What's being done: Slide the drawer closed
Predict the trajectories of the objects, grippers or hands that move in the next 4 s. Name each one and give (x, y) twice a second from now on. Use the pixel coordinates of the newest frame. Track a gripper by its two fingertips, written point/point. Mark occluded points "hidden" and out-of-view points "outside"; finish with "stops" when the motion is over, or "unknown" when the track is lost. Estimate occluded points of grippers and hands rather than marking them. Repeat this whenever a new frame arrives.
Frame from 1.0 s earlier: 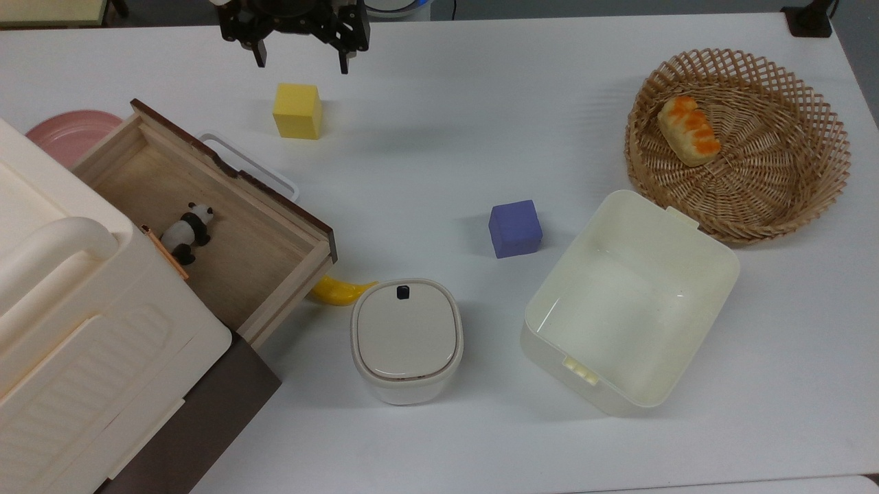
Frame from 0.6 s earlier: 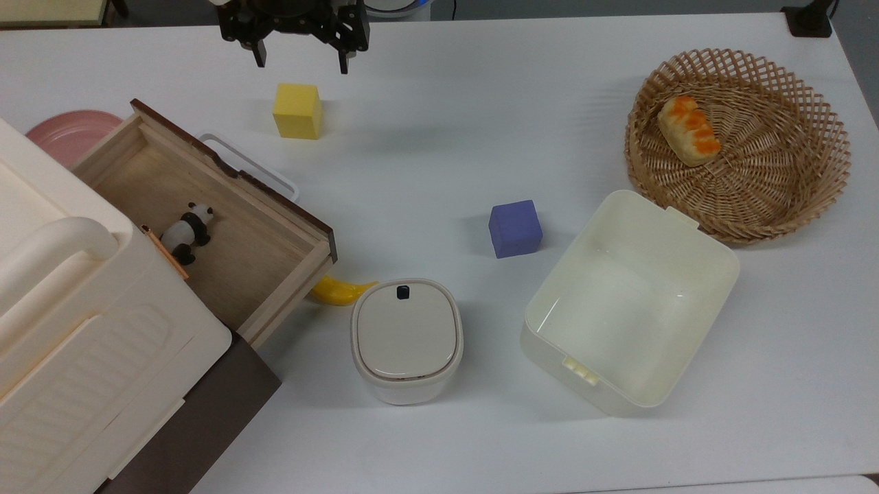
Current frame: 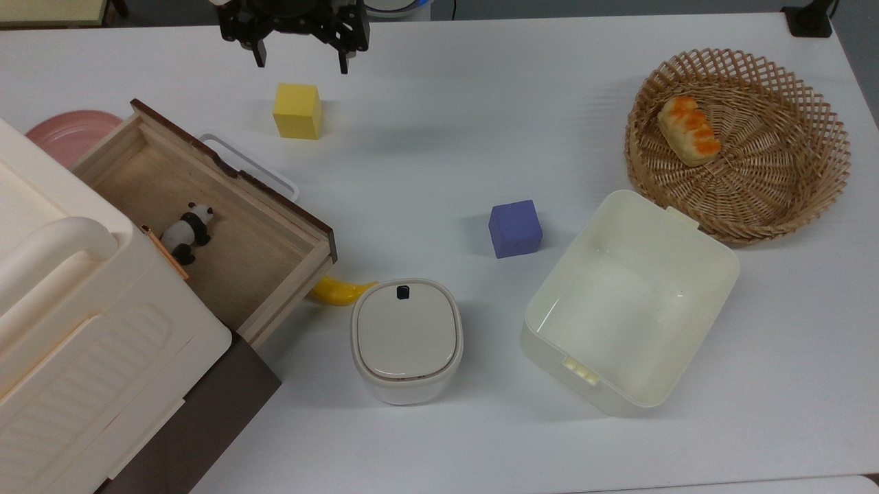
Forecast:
wooden drawer with white handle: (196, 222) (196, 222) (196, 222) (196, 222) (196, 222) (196, 222) (172, 246) (138, 278) (107, 308)
toy panda: (188, 233) (188, 233) (188, 233) (188, 233) (188, 233) (188, 233) (165, 256) hidden hidden
gripper: (266, 62)/(341, 68) (266, 61)/(342, 67) (270, 51)/(344, 59) (294, 57)/(324, 66) (303, 85)/(306, 86) (299, 161)/(300, 162) (265, 193)/(266, 194) (222, 216)/(223, 216) (179, 246)/(181, 248)

